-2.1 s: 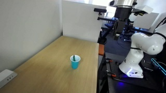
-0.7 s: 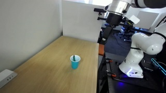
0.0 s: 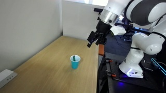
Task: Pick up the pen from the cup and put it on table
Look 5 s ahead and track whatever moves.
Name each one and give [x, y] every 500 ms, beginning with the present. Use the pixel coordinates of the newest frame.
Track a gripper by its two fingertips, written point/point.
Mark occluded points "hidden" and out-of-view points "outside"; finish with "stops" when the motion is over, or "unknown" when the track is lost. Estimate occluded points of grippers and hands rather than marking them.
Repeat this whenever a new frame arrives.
gripper: [96, 44]/[89, 46] [91, 45]/[82, 46] [88, 46]/[79, 47] [87, 47]/[78, 48] [87, 46]/[78, 47] [85, 47]/[76, 48] [82, 52]/[73, 54] [82, 56]/[74, 58] [80, 56]/[73, 58] [79, 55]/[72, 57] [78, 57]/[73, 58]

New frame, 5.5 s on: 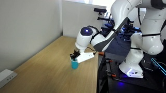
gripper: [78, 58]/[73, 59] [77, 58]/[73, 59] [77, 58]/[73, 59] [76, 58]/[73, 59] [76, 58]/[73, 59] [76, 57]/[73, 59] [76, 58]/[72, 59] stops

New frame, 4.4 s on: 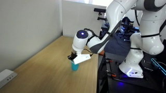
green pen: hidden hidden [77, 62] [79, 59] [82, 55] [82, 53] [82, 51] [81, 48] [80, 46] [78, 49] [76, 53]
gripper: [74, 60]/[73, 60] [75, 59]/[74, 60] [76, 57]/[75, 58] [80, 55]/[79, 55] [83, 51]/[82, 51] [84, 48]/[83, 48] [85, 47]/[84, 46] [85, 45]/[84, 44] [83, 43]/[82, 42] [81, 44]/[80, 44] [79, 50]/[78, 49]

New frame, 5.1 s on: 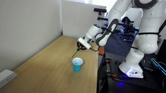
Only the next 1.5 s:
green pen: [76, 53] [73, 57] stops
gripper: [79, 50]/[78, 50] [79, 50]/[75, 46] [80, 47]/[75, 42] [82, 44]/[76, 39]

